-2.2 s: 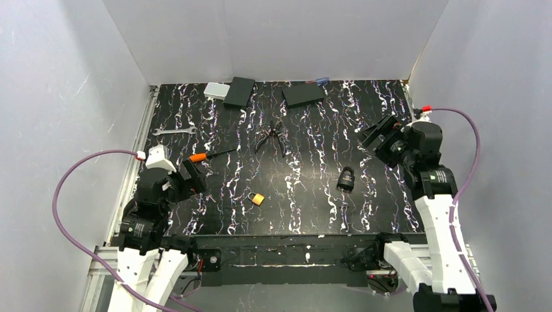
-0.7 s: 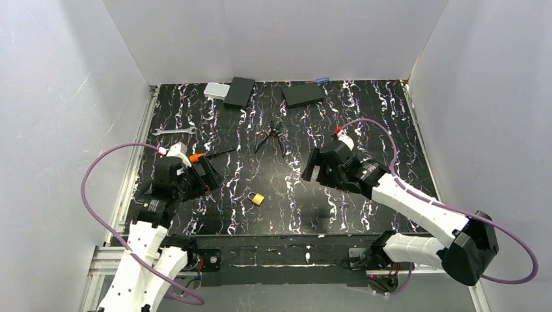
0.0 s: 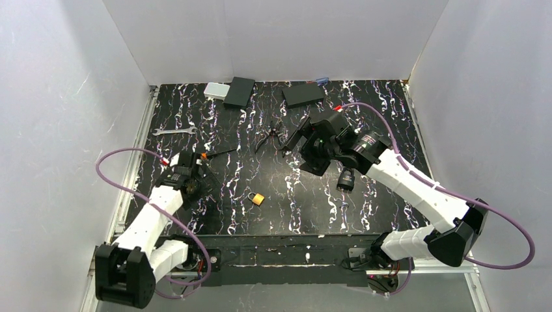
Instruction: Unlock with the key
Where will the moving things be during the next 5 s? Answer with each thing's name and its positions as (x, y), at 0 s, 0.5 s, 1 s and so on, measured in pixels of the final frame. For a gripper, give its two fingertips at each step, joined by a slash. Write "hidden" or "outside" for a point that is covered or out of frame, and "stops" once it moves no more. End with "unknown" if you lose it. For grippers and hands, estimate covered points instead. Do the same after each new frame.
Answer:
robot's left gripper: (196, 200)/(216, 187) (198, 199)/(214, 190) (200, 197)/(215, 188) (202, 192)/(212, 185) (204, 190)/(210, 186) (206, 189)/(216, 183) (207, 197)/(219, 192) (209, 192)/(218, 190) stops
robot's right gripper: (281, 148)/(300, 166) (277, 140)/(294, 160) (275, 132)/(291, 153) (277, 130)/(291, 151) (274, 129)/(287, 151) (276, 134)/(289, 155) (278, 144)/(292, 164) (279, 147)/(294, 166) (281, 149)/(297, 168) (282, 151)/(298, 170) (292, 161)/(311, 175)

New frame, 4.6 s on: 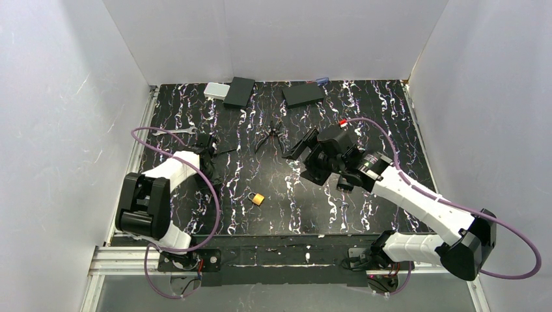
black-headed key: hidden (216, 196) (224, 194) (237, 189) (244, 187) (245, 187) (246, 187) (245, 188) (243, 189) (253, 191) (259, 199)
robot's left gripper: (212, 192)/(217, 190) (214, 194)/(219, 192) (223, 190)/(228, 187) (237, 186)/(241, 182) (242, 186)/(245, 182) (243, 186)/(246, 182) (242, 186)/(245, 182) (241, 187)/(244, 183) (232, 191)/(246, 182) (234, 178)/(245, 182) (250, 187)/(251, 195)
robot's right gripper: (284, 155)/(301, 173) (295, 169)/(314, 177) (267, 187)/(283, 182) (251, 196)/(263, 188) (244, 196)/(252, 190) (241, 193)/(245, 190) (241, 193)/(243, 191) (241, 192)/(241, 192) (244, 196)/(244, 196) (258, 200)/(258, 200) (264, 212)/(264, 212)

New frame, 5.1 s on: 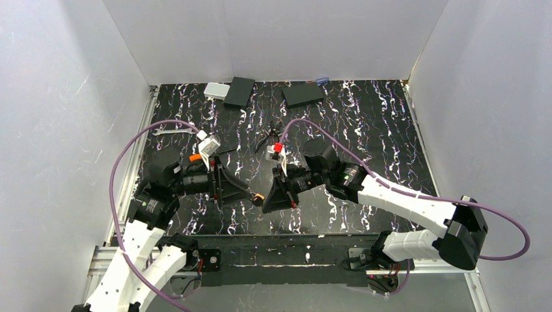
black-headed key: (260, 203) (263, 212) (264, 214) (263, 214) (263, 213) (262, 207) (253, 196) (243, 187) (240, 186) (236, 185) (234, 184)
robot's left gripper: (248, 186)/(250, 195) (256, 198)/(255, 206) (260, 203)/(259, 209) (263, 207)/(263, 210) (264, 209)/(264, 209) (260, 201)/(260, 201) (248, 190)/(248, 190) (240, 186)/(240, 186) (238, 184)/(238, 184) (234, 182)/(234, 182) (233, 182)/(233, 182)
robot's right gripper: (263, 210)/(263, 210) (267, 218)/(267, 218) (269, 220)/(269, 220) (268, 220)/(268, 220) (267, 216)/(267, 216) (271, 188)/(284, 175) (319, 161)/(343, 166) (337, 168)/(361, 175) (339, 177)/(360, 183) (340, 178)/(356, 182) (340, 178)/(355, 182)

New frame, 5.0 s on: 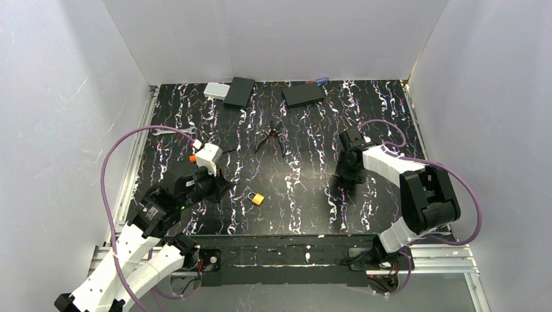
black padlock: (346, 179) (344, 171) (343, 170) (335, 170) (327, 170) (328, 179) (333, 192) (342, 194) (325, 190) (315, 191) (311, 190)
black-headed key: (234, 184) (233, 184) (238, 182) (247, 178) (257, 173) (265, 186) (281, 192) (282, 191) (286, 190) (292, 190) (296, 188)
robot's left gripper: (233, 183)/(233, 183) (232, 182)/(232, 182) (240, 181)/(240, 181) (250, 177)/(250, 177) (255, 174)/(255, 174) (263, 188)/(263, 188) (280, 191)/(280, 191) (280, 191)/(280, 191) (284, 190)/(284, 190) (290, 190)/(290, 190) (294, 189)/(294, 189)
robot's right gripper: (339, 178)/(354, 182) (338, 164)/(351, 172) (340, 161)/(349, 175) (335, 165)/(341, 181) (324, 165)/(335, 176) (328, 184)/(341, 192) (338, 191)/(350, 195) (342, 192)/(355, 195) (319, 185)/(333, 191) (307, 183)/(320, 192) (305, 181)/(317, 191)

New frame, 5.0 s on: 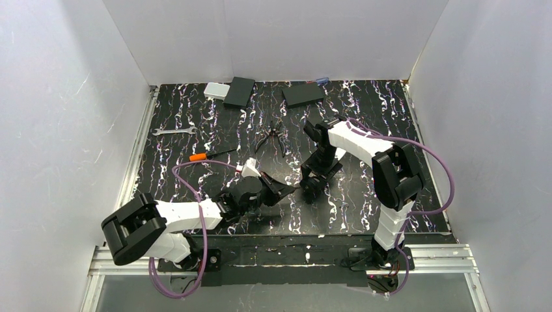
black padlock: (311, 190) (311, 190) (309, 191) (308, 191) (309, 191) (309, 190) (309, 190) (308, 188) (308, 184) (306, 181) (305, 178)
robot's right gripper: (306, 182)/(318, 191) (305, 181)/(316, 191) (303, 183)/(315, 192) (302, 183)/(314, 192) (301, 182)/(313, 192) (302, 182)/(314, 191) (302, 182)/(314, 191) (302, 181)/(313, 191) (302, 178)/(313, 189) (300, 176)/(311, 187) (300, 171)/(310, 182)

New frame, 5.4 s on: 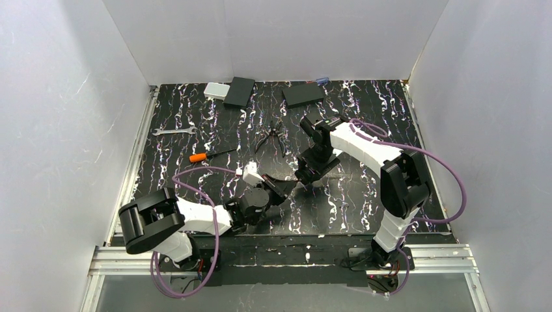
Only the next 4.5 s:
black padlock: (305, 177) (306, 185) (306, 194) (306, 202) (306, 202) (306, 202) hidden (292, 203) (292, 205) (289, 209)
black-headed key: (297, 181) (294, 181) (290, 181) (286, 181) (275, 178) (266, 181) (264, 183) (262, 184) (255, 185) (240, 188)
robot's left gripper: (294, 182)/(294, 182) (293, 181)/(293, 181) (287, 186)/(287, 186) (286, 182)/(286, 182) (281, 180)/(281, 180) (265, 179)/(265, 179) (261, 183)/(261, 183) (260, 186)/(260, 186) (259, 185)/(259, 185) (249, 186)/(249, 186)
robot's right gripper: (300, 171)/(311, 182) (299, 170)/(310, 181) (289, 175)/(300, 186) (297, 181)/(297, 181) (297, 171)/(321, 173) (298, 198)/(312, 181) (301, 213)/(308, 189) (300, 213)/(306, 190) (294, 207)/(298, 192) (288, 214)/(290, 198)

